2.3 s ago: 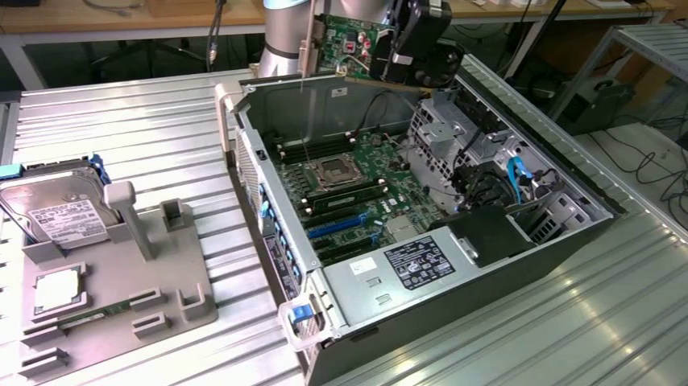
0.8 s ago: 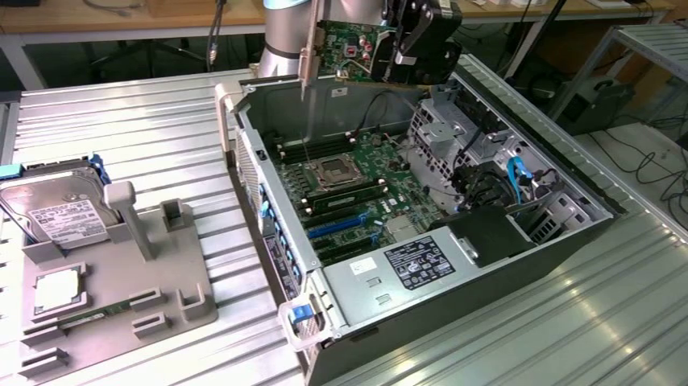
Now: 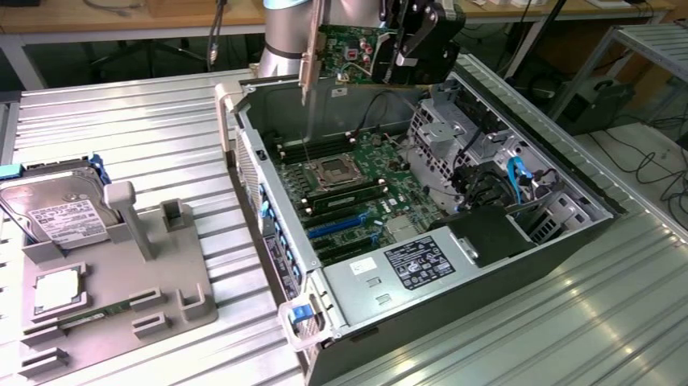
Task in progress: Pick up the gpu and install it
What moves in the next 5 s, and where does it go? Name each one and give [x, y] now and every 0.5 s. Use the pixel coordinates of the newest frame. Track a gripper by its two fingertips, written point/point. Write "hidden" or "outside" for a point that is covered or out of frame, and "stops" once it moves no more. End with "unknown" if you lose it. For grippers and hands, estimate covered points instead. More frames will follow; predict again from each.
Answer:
graphics card with fan: [385, 57] [384, 58] [384, 60] [383, 62] [383, 63] [381, 66] [381, 68] [380, 71] [380, 73] [380, 76] [380, 79]
gripper: [388, 70]/[394, 80] [388, 72]/[394, 82] [387, 74]/[393, 84] [387, 75]/[393, 85] [387, 76]/[393, 86] [386, 79]/[392, 89] [385, 80]/[391, 90] [385, 83]/[391, 92] [384, 85]/[390, 95] stops

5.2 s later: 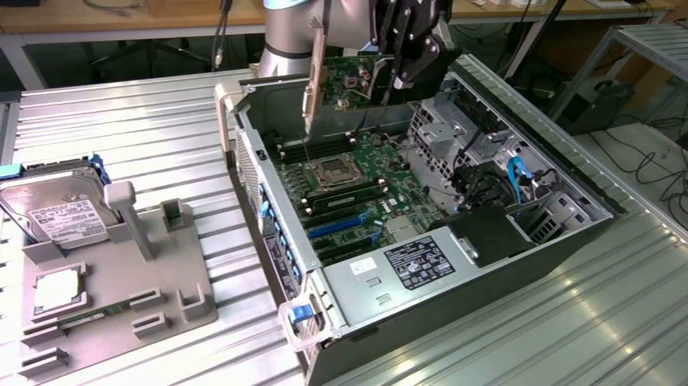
graphics card with fan: [380, 80] [380, 83] [379, 86] [378, 89] [378, 91] [377, 93] [377, 95] [376, 97] [375, 101] [373, 105] [372, 109]
gripper: [383, 91]/[391, 100] [383, 94]/[391, 104] [383, 97]/[391, 106] [382, 99]/[390, 109] [382, 101]/[390, 111] [382, 103]/[389, 112] [382, 104]/[389, 113] [381, 106]/[388, 116] [380, 110]/[387, 119] [379, 113]/[386, 122] [378, 116]/[385, 126]

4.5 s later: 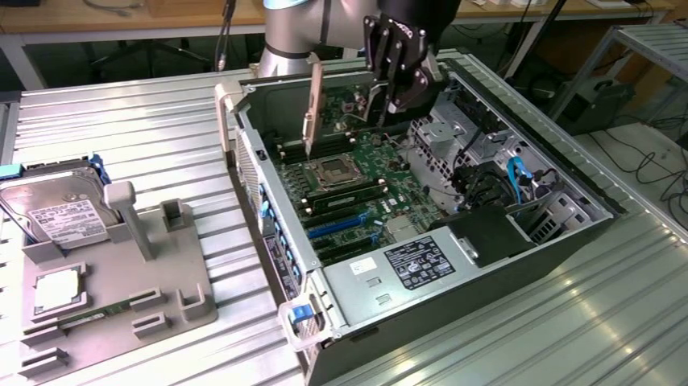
graphics card with fan: [373, 105] [372, 109] [371, 112] [369, 115] [369, 117] [368, 120] [367, 122] [367, 125] [366, 129] [364, 133] [364, 137]
gripper: [379, 113]/[386, 122] [378, 116]/[385, 126] [377, 118]/[384, 128] [377, 120]/[384, 130] [376, 122]/[383, 131] [376, 123]/[383, 133] [375, 125]/[382, 135] [375, 128]/[381, 138] [374, 132]/[380, 141] [372, 137]/[379, 146] [371, 141]/[378, 150]

